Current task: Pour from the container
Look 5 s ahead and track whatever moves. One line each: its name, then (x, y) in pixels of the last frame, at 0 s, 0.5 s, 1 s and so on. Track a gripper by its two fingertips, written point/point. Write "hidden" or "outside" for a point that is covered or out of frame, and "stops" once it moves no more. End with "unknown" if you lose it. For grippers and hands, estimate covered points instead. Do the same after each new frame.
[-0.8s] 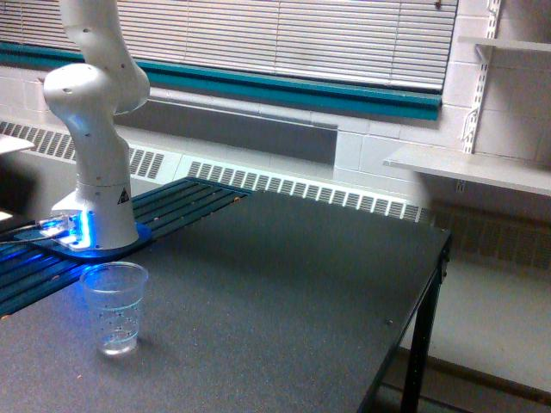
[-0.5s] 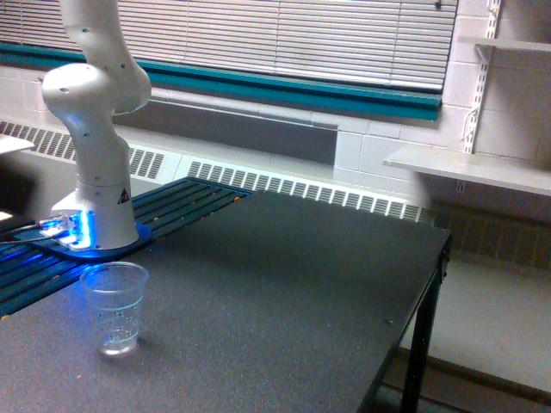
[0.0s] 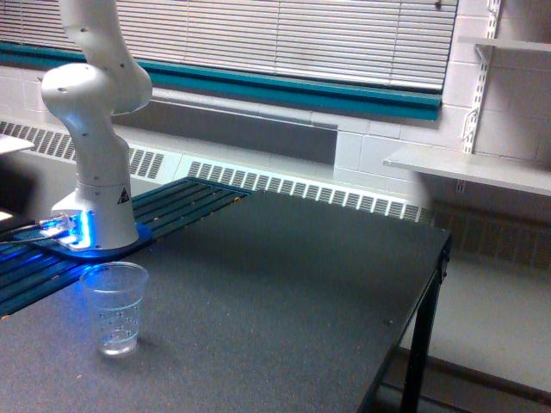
clear plastic container: hidden (353, 0) (257, 11) (174, 45) (114, 85) (85, 124) (66, 152) (62, 163) (56, 174) (47, 183) (45, 188)
brown almonds: hidden (346, 2) (242, 24) (154, 63) (92, 104) (63, 141) (44, 166) (42, 175) (39, 184) (34, 192) (33, 197)
gripper: outside outside (247, 15)/(251, 18) (157, 52)/(161, 54) (100, 108)/(105, 110) (86, 159)/(90, 160) (39, 158)/(44, 160) (43, 169)/(47, 171) (49, 185)/(53, 187) (38, 193)/(41, 195) (38, 199)/(41, 200)

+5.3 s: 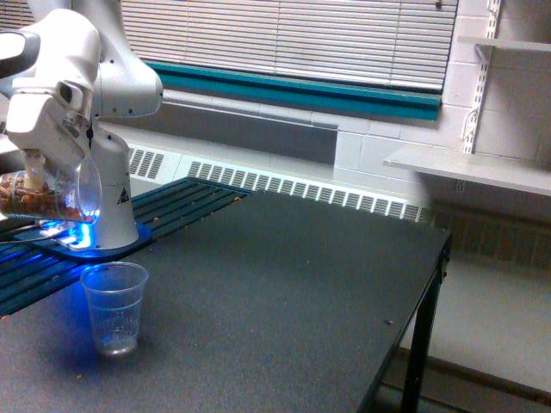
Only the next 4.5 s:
clear plastic container: (47, 191) (41, 195) (41, 196) (44, 197) (49, 198) (56, 201) (53, 196) (56, 193) (62, 190) (63, 182)
brown almonds: (36, 200) (32, 205) (32, 206) (35, 206) (41, 207) (59, 220) (86, 266) (108, 303) (120, 321) (126, 332)
clear plastic cup with printed markings: (114, 308) (114, 308) (115, 308) (115, 308) (115, 308) (117, 308) (125, 310) stops
gripper: (42, 201)/(44, 202) (32, 203)/(35, 205) (34, 204)/(37, 206) (35, 204)/(38, 206) (43, 203)/(45, 205) (47, 204)/(48, 207) (45, 203)/(47, 205) (50, 200)/(51, 202) (58, 198)/(58, 200) (59, 185)/(59, 187)

